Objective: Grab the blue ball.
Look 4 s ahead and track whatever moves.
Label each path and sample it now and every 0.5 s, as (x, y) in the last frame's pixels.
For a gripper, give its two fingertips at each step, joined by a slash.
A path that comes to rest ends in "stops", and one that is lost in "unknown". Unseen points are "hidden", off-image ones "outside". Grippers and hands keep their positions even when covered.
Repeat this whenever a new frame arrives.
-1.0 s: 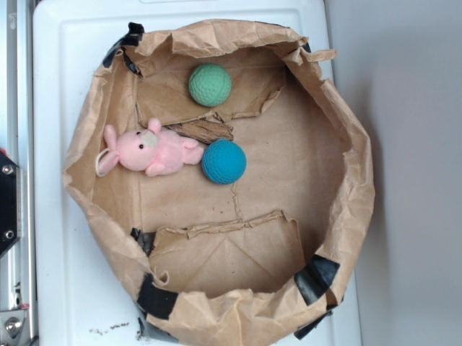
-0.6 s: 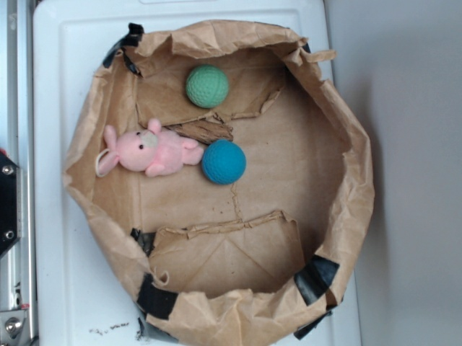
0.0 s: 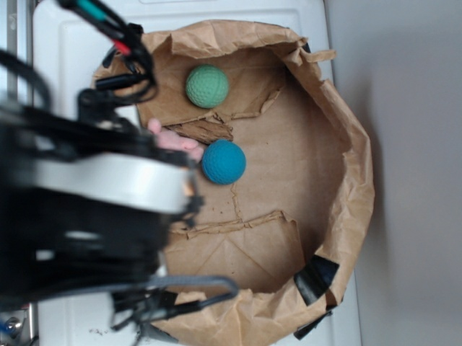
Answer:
blue ball: (224, 162) hidden hidden hidden (224, 162) (224, 162) (226, 161) (230, 160) (233, 159)
black robot gripper: (148, 265)/(126, 119) (198, 226)/(203, 80) (206, 216)/(218, 71) (229, 205)/(244, 80) (235, 196)/(252, 88) (217, 191)/(233, 95) (210, 187)/(224, 105) (217, 185)/(229, 118) (221, 180)/(231, 137)

